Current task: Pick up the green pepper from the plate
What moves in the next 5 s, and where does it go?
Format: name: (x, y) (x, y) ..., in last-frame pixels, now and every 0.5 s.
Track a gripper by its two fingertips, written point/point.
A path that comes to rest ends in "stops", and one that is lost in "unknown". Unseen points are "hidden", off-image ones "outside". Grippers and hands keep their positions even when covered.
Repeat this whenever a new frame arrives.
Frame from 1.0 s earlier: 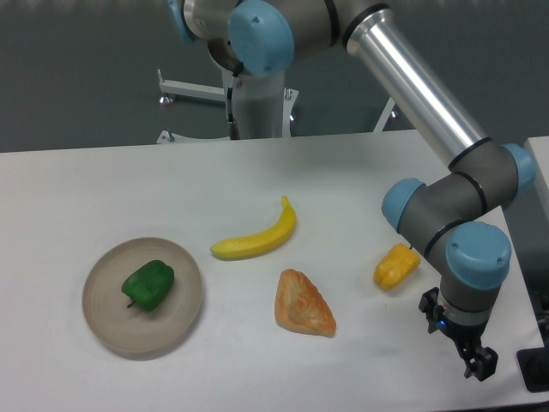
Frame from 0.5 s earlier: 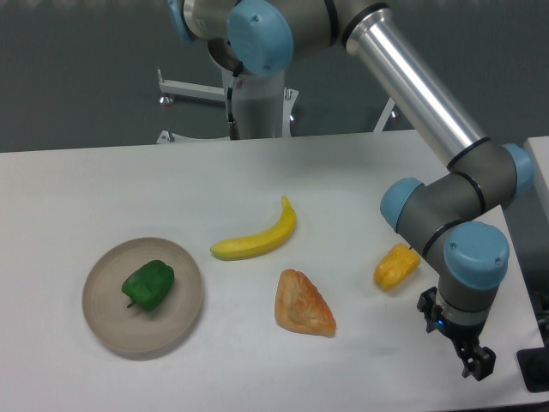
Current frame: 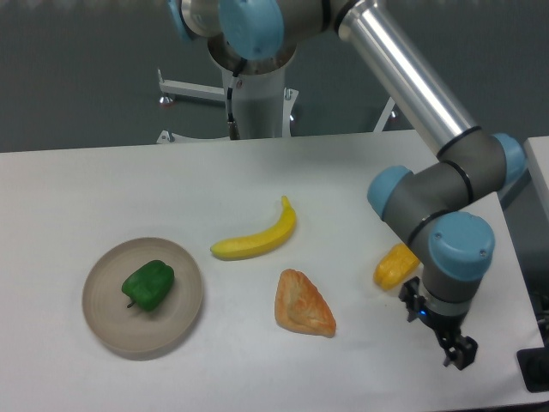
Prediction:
green pepper: (148, 285) (148, 285) (148, 285) (148, 285) (148, 285) (148, 285) (148, 285) (148, 285) (146, 286) (147, 286) (188, 282)
gripper: (452, 362)/(418, 320) (381, 333)/(345, 295) (280, 290)/(243, 260) (208, 268)/(170, 243) (185, 272)/(146, 248) (182, 284)/(144, 260) (175, 284)/(138, 260) (171, 285)/(134, 260) (162, 285)/(142, 272) (158, 285)/(141, 273) (198, 280)/(181, 267)

